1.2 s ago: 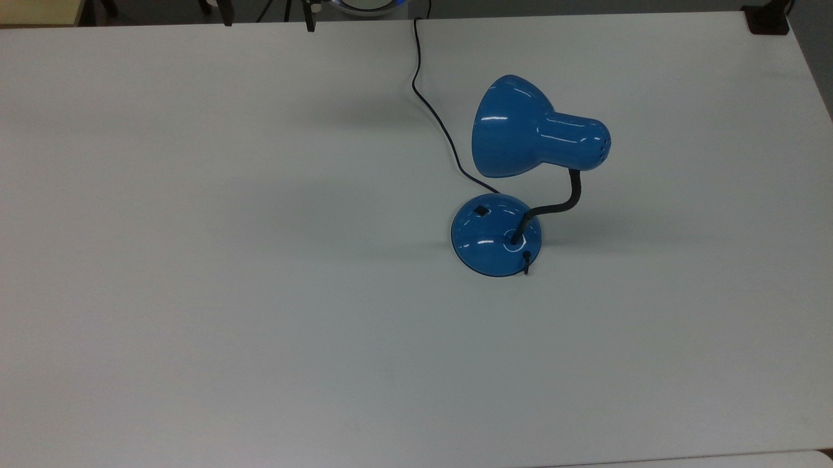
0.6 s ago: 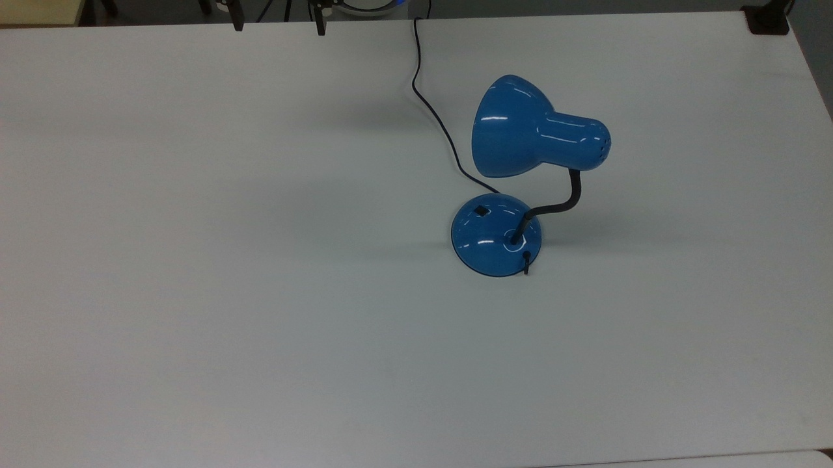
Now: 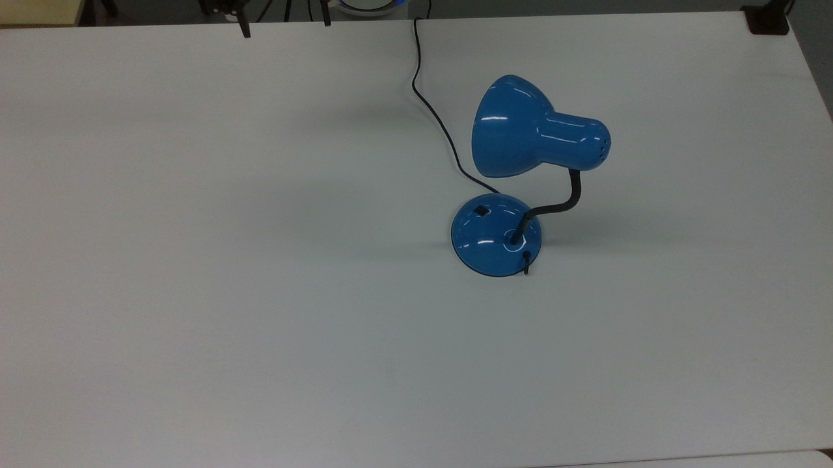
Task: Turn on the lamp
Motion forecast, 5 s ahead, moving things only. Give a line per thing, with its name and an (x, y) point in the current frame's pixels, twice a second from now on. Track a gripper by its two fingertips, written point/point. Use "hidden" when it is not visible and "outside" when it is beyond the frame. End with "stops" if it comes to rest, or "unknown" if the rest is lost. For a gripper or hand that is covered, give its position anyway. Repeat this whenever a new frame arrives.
gripper: (255, 37)/(324, 27) (309, 63)/(355, 47) (388, 116)/(388, 116) (443, 175)/(443, 175) (472, 201)/(473, 201) (485, 209)/(485, 209) (491, 216)/(491, 216) stops

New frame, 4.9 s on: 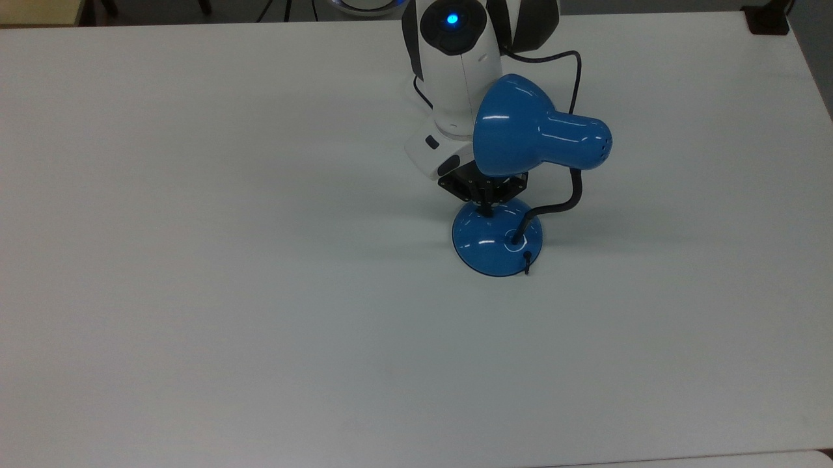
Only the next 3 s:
gripper: (491, 216)/(491, 216) (491, 216)/(491, 216) (491, 216)/(491, 216) (492, 217)/(493, 217) (493, 217)/(493, 217) (467, 189)/(467, 189) (391, 116)/(409, 116)

